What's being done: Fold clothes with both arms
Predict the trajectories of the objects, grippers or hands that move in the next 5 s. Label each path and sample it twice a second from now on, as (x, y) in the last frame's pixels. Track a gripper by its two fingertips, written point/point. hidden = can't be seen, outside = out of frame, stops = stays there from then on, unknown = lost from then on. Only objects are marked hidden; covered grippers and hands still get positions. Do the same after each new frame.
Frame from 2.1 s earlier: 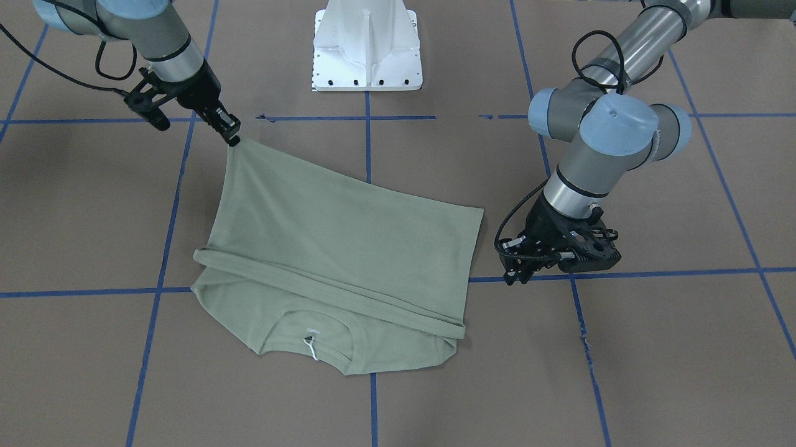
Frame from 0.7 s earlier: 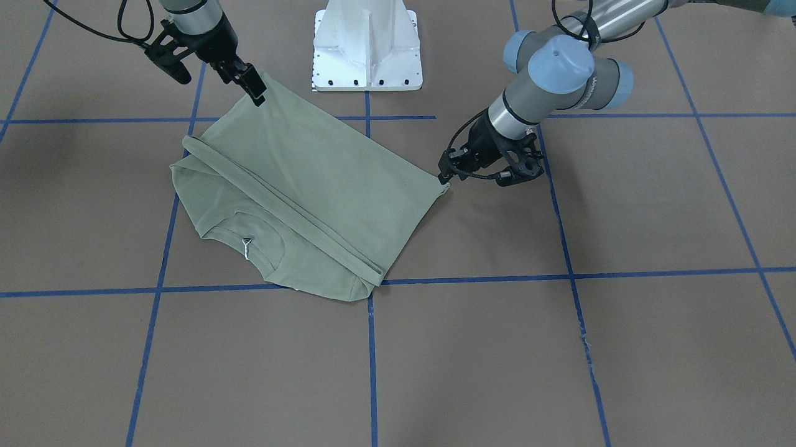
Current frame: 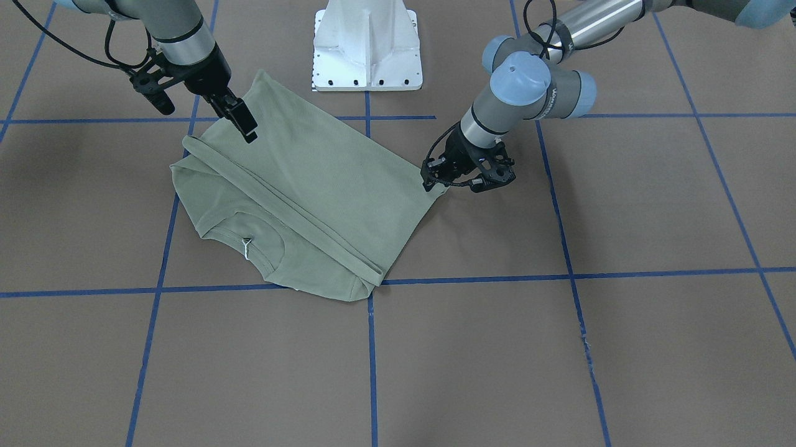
sage green T-shirt: (303, 195) (303, 195) (303, 195) (303, 195) (303, 195) (311, 200) (336, 217) (355, 233) (364, 248) (373, 264) (379, 274)
robot's left gripper: (443, 184)/(425, 188) (447, 189)/(430, 194) (453, 188)/(436, 194) (451, 188)/(435, 193) (446, 190)/(439, 192) (445, 191)/(444, 191) (475, 226)/(474, 226) (489, 325)/(488, 325) (483, 392)/(481, 393) (486, 365)/(471, 367) (505, 300)/(490, 299)
robot's right gripper: (252, 140)/(226, 117) (252, 141)/(226, 118) (252, 141)/(226, 118) (249, 142)/(224, 119) (245, 145)/(220, 121) (245, 145)/(220, 122) (248, 148)/(223, 124) (257, 151)/(231, 129) (257, 154)/(232, 132) (287, 161)/(257, 141) (331, 153)/(290, 147)

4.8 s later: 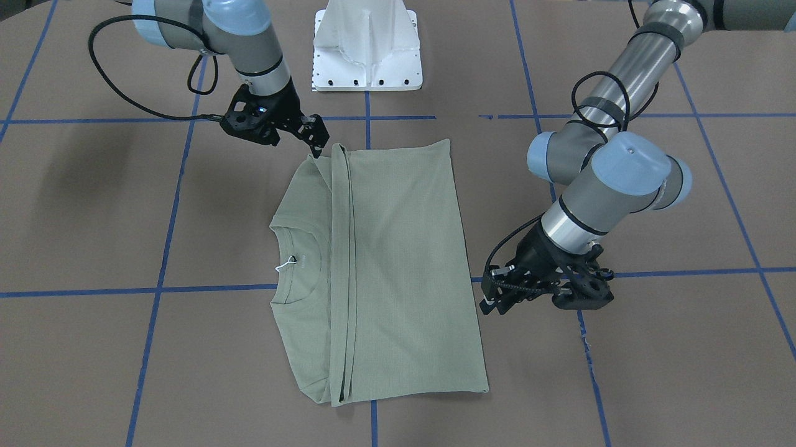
robot's left gripper: (497, 313)/(482, 313) (514, 289)/(502, 288) (518, 281)/(506, 280) (518, 280)/(506, 280) (517, 280)/(505, 280) (515, 279)/(504, 279) (514, 276)/(503, 276) (519, 265)/(508, 264) (520, 264)/(508, 263) (518, 261)/(506, 260) (518, 252)/(506, 250)
robot's right gripper: (317, 155)/(279, 145) (349, 149)/(307, 153) (355, 154)/(318, 165) (353, 156)/(317, 167) (333, 158)/(296, 169) (277, 150)/(237, 162) (303, 156)/(263, 168) (334, 195)/(294, 206) (299, 226)/(256, 236) (289, 237)/(242, 249) (332, 247)/(284, 252)

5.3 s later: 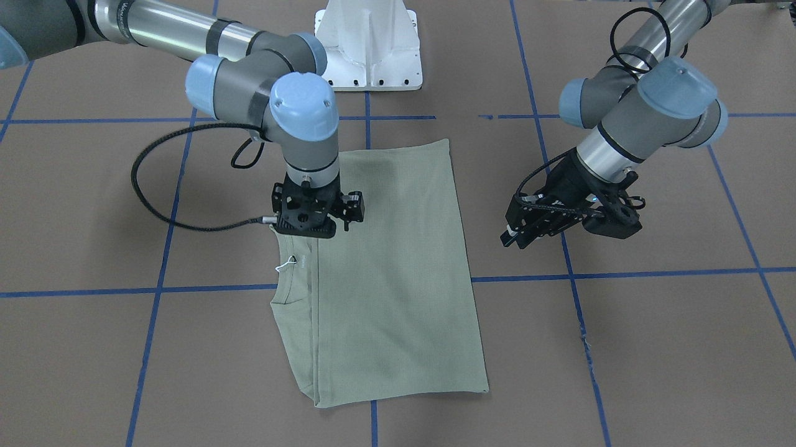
robot's left gripper: (517, 246)/(503, 244) (526, 238)/(494, 232) (531, 219)/(494, 207) (528, 216)/(492, 201) (529, 216)/(493, 201) (534, 215)/(499, 201) (524, 207)/(489, 194) (474, 159)/(444, 156) (459, 128)/(432, 132) (454, 128)/(429, 132) (450, 132)/(428, 137)
robot's right gripper: (344, 227)/(298, 222) (336, 186)/(304, 169) (322, 182)/(299, 161) (325, 175)/(303, 154) (327, 172)/(307, 154) (321, 170)/(314, 164) (321, 163)/(320, 162) (318, 152)/(317, 151) stops

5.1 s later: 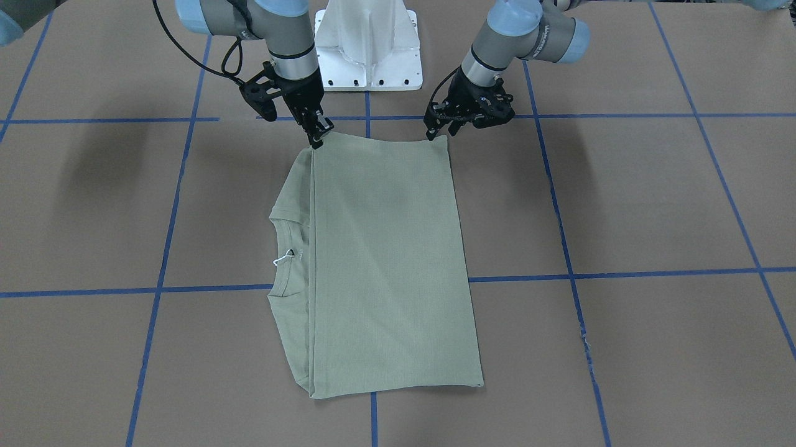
sage green T-shirt: (376, 267) (376, 267) (376, 267) (374, 262) (370, 251) (364, 236) (359, 220) (357, 230) (357, 242) stops
robot's left gripper: (449, 134)/(428, 138) (446, 139)/(430, 142) (445, 146)/(437, 148) (440, 145)/(439, 145) (431, 123)/(430, 123) (422, 72)/(421, 72) (424, 103)/(423, 103) (437, 173)/(436, 173) (441, 224)/(440, 224) (466, 312)/(457, 313) (506, 311)/(482, 313)
robot's right gripper: (318, 147)/(316, 146) (317, 147)/(316, 146) (316, 147)/(315, 146) (316, 147)/(315, 146) (318, 130)/(317, 129) (305, 84)/(304, 83) (289, 115)/(288, 114) (296, 185)/(295, 184) (299, 239)/(298, 237) (298, 311)/(282, 295) (258, 339)/(221, 312)

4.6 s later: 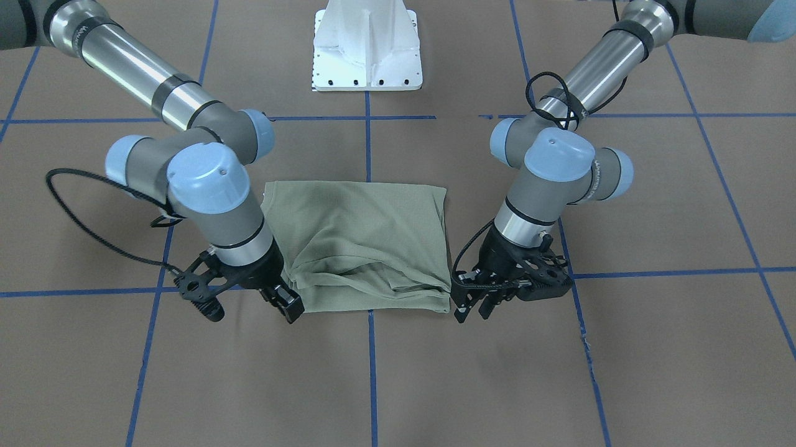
robot's left gripper: (475, 317)/(461, 319) (511, 306)/(486, 308) (570, 273)/(544, 266) (680, 239)/(649, 227) (777, 210)/(728, 195) outside/(789, 183) outside stops
robot's right gripper: (293, 317)/(274, 300) (251, 340)/(214, 313) (140, 329)/(94, 316) (42, 289)/outside outside outside outside outside outside outside outside

